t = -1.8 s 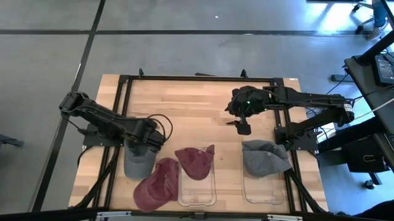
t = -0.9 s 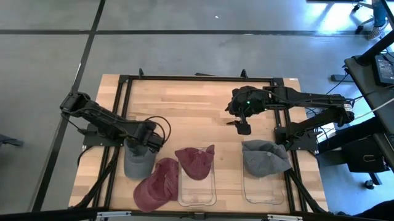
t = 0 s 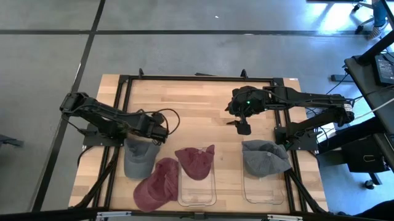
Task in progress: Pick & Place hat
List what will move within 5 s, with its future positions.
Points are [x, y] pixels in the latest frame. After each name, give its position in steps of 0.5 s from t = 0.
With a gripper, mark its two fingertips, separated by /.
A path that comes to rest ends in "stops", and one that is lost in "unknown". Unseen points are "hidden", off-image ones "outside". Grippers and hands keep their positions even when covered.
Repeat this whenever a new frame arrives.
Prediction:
gray baseball cap: [140, 158] [140, 158] [140, 158] [140, 158] [140, 157] [146, 146] [157, 131] [168, 115] [184, 107] [190, 109] [192, 111]
robot's left gripper: [153, 125]/[153, 126] [155, 135]/[155, 135] [146, 140]/[149, 147] [139, 138]/[143, 145] [141, 139]/[143, 145] [145, 142]/[145, 146] [149, 134]/[149, 135] [164, 105]/[164, 106] [180, 93]/[181, 95] [188, 96]/[188, 97] [187, 95]/[188, 97]
robot's right gripper: [227, 123]/[226, 111] [227, 123]/[225, 110] [227, 123]/[225, 110] [225, 123]/[224, 110] [221, 120]/[220, 107] [221, 120]/[220, 107] [220, 119]/[219, 106] [205, 118]/[203, 104] [188, 111]/[188, 96] [191, 101]/[193, 91] [192, 99]/[192, 98]

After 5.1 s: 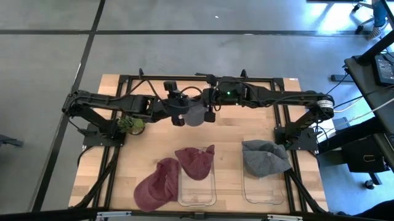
gray baseball cap: [192, 111] [207, 107] [233, 138] [255, 156] [261, 178] [263, 175] [262, 171] stops
robot's left gripper: [187, 95]/[188, 98] [186, 101]/[187, 108] [179, 101]/[180, 108] [178, 94]/[180, 100] [177, 91]/[179, 96] [176, 92]/[178, 97] [176, 92]/[178, 96] [176, 92]/[178, 97] [175, 95]/[177, 100] [174, 96]/[177, 101] [175, 101]/[177, 106]
robot's right gripper: [192, 99]/[192, 98] [206, 95]/[206, 95] [233, 123]/[233, 123] [255, 148]/[255, 148] [269, 179]/[269, 179] [266, 181]/[266, 181] [265, 178]/[266, 178] [266, 179]/[267, 169] [265, 174]/[266, 163] [265, 169]/[265, 157] [256, 143]/[259, 131]

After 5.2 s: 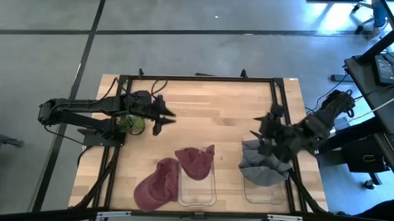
robot's left gripper: [176, 115]/[176, 120] [168, 138]/[166, 143] [166, 152]/[164, 158] [162, 166]/[159, 170] [168, 171]/[165, 175] [169, 171]/[166, 175] [172, 168]/[166, 176] [170, 172]/[164, 179] [173, 173]/[168, 179] [171, 177]/[170, 178] [162, 174]/[161, 176]
robot's right gripper: [251, 132]/[255, 120] [223, 122]/[223, 110] [214, 117]/[215, 105] stops

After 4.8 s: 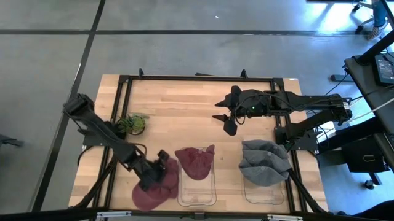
maroon baseball cap: [157, 185] [167, 177] [175, 162] [184, 181] [196, 179] [199, 173] stops
robot's left gripper: [167, 174]/[166, 175] [154, 169]/[154, 170] [161, 166]/[161, 168] [174, 180]/[173, 182] [187, 179]/[186, 180] [191, 172]/[190, 174] [194, 162]/[192, 167] [193, 155]/[191, 162] [181, 138]/[179, 146] [156, 120]/[155, 127] [145, 127]/[142, 134]
robot's right gripper: [213, 116]/[215, 106] [213, 121]/[215, 110] [214, 121]/[215, 110] [215, 122]/[216, 111] [214, 123]/[215, 112] [216, 124]/[216, 113] [215, 124]/[216, 113] [217, 124]/[218, 114] [230, 133]/[231, 122] [243, 134]/[242, 123] [249, 133]/[248, 123]

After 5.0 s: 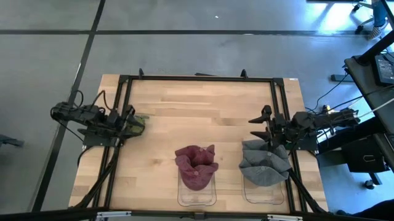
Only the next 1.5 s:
robot's left gripper: [145, 127]/[142, 134] [151, 132]/[148, 139] [155, 131]/[153, 138] [155, 122]/[156, 128]

